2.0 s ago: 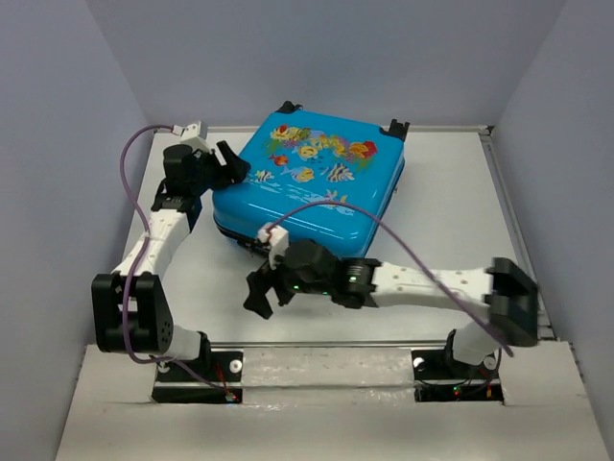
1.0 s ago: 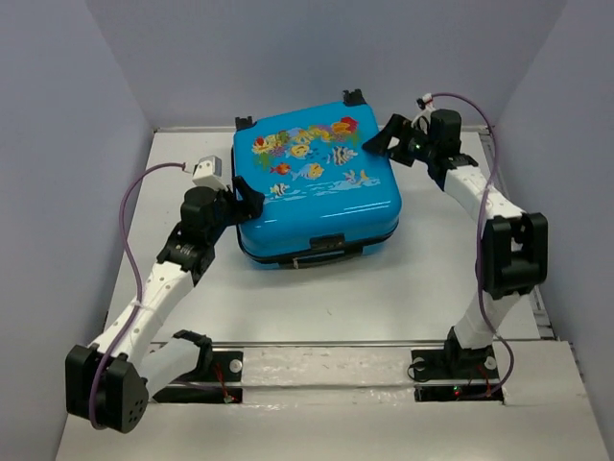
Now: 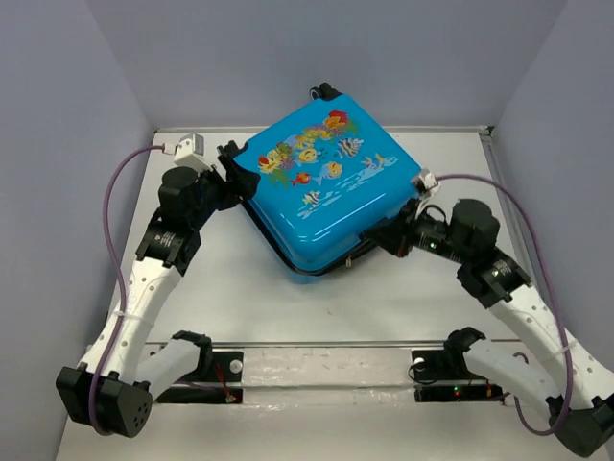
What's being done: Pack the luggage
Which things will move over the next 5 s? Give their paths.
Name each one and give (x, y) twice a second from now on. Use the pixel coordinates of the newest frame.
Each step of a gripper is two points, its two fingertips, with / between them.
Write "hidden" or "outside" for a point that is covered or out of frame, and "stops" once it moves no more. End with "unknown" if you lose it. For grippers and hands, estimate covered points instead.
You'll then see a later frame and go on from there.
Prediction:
blue suitcase with fish print: (323, 181) (323, 181) (324, 181) (329, 176) (331, 174) (331, 174) (331, 174) (333, 174) (309, 181) (297, 183) (311, 186)
robot's left gripper: (233, 184)/(258, 176) (251, 247)/(260, 243) (280, 256)/(286, 254) (300, 252)/(305, 251) (268, 241)/(291, 232) (228, 171)/(248, 155) (243, 162)/(256, 142) (240, 150)/(243, 138) (203, 188)/(209, 177) (242, 240)/(242, 240) (204, 200)/(229, 185)
robot's right gripper: (364, 225)/(366, 224) (346, 267)/(354, 262) (341, 258)/(342, 257) (319, 277)/(319, 277) (306, 263)/(306, 263) (306, 265)/(306, 265) (305, 268)/(305, 268) (307, 267)/(307, 267) (326, 261)/(326, 261) (266, 272)/(266, 272) (323, 259)/(323, 259)

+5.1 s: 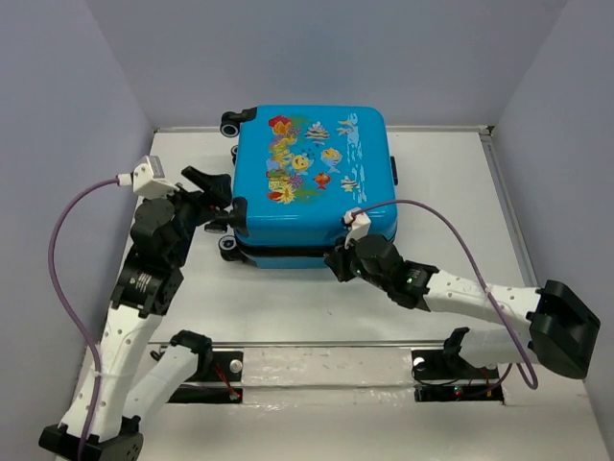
blue suitcase with fish print: (313, 186) (313, 186) (337, 182) (354, 178) (349, 184) (349, 184) (315, 173) (286, 179) stops
robot's left gripper: (202, 192)/(228, 177) (217, 212)/(246, 207) (271, 208)/(284, 209) (309, 211)/(317, 214) (242, 185)/(270, 182) (269, 195)/(291, 196) (295, 240)/(312, 245) (299, 246)/(316, 252) (295, 257)/(311, 263) (305, 261)/(314, 264) (306, 255)/(317, 256)
robot's right gripper: (323, 260)/(323, 260) (345, 243)/(345, 243) (334, 254)/(334, 254) (290, 246)/(290, 246) (335, 229)/(363, 220) (402, 168)/(429, 177) (341, 110)/(362, 114) (347, 124)/(365, 117) (355, 253)/(366, 249) (335, 244)/(346, 237) (332, 247)/(339, 240)

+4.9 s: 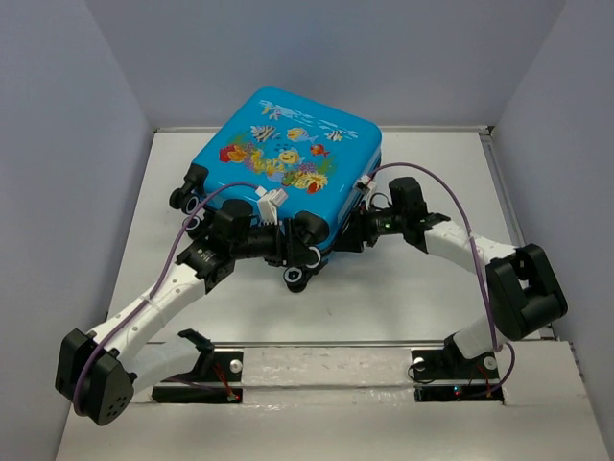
blue suitcase with fish print: (284, 180) (284, 180) (284, 180) (284, 180) (303, 160) (314, 155) (316, 156) (316, 156) (315, 158) (313, 166) (312, 173)
robot's left gripper: (307, 255)/(317, 257) (306, 256)/(317, 257) (304, 256)/(315, 258) (304, 256)/(315, 257) (345, 229)/(359, 229) (355, 207)/(382, 210) (216, 212)/(249, 208) (223, 205)/(252, 203) (239, 206)/(254, 204) (249, 233)/(261, 228) (249, 234)/(261, 229)
robot's right gripper: (333, 247)/(339, 240) (331, 252)/(335, 247) (329, 252)/(334, 245) (330, 250)/(330, 250) (311, 274)/(311, 274) (304, 270)/(304, 270) (324, 276)/(342, 270) (332, 282)/(353, 276) (355, 262)/(373, 260) (380, 241)/(395, 241) (374, 231)/(386, 226)

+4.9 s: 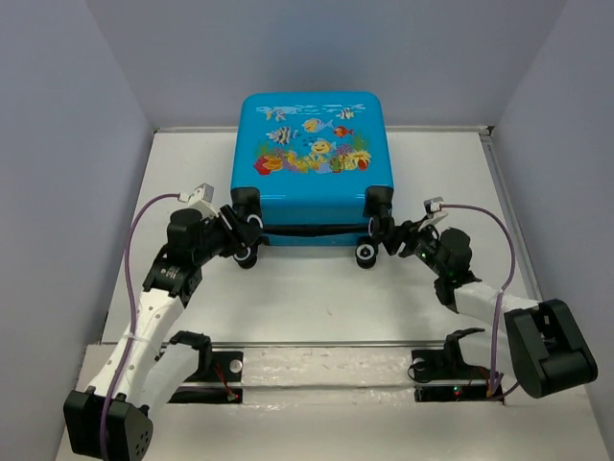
blue suitcase with fish print: (312, 173) (310, 172) (308, 172) (329, 173) (327, 175) (330, 177) stops
robot's left gripper: (249, 234)/(261, 229) (247, 235)/(260, 229) (246, 235)/(259, 230) (278, 239)/(290, 233) (275, 234)/(286, 227) (295, 248)/(303, 242) (298, 245)/(310, 239) (290, 239)/(303, 232) (260, 252)/(270, 249) (273, 254)/(282, 252) (283, 249)/(286, 249)
robot's right gripper: (376, 231)/(388, 227) (375, 226)/(381, 223) (374, 225)/(374, 225) (314, 242)/(314, 242) (249, 241)/(249, 241) (284, 286)/(302, 271) (290, 255)/(314, 240) (279, 245)/(293, 236) stops

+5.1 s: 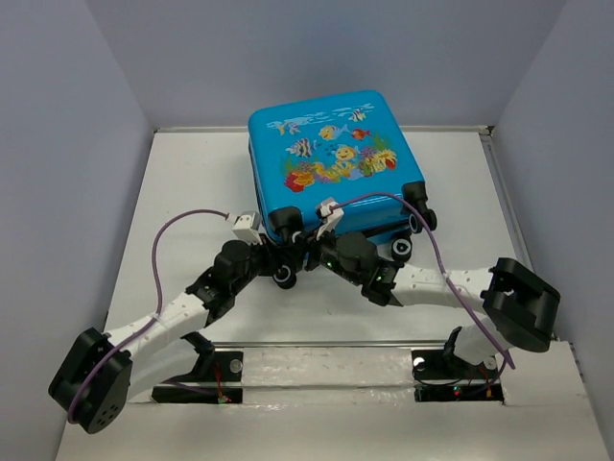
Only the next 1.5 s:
robot's left gripper: (285, 249)/(285, 249) (270, 240)/(270, 240) (222, 221)/(247, 206) (179, 217)/(206, 212)
robot's right gripper: (278, 246)/(293, 237) (301, 258)/(316, 247) (305, 265)/(316, 257) (347, 250)/(370, 229)

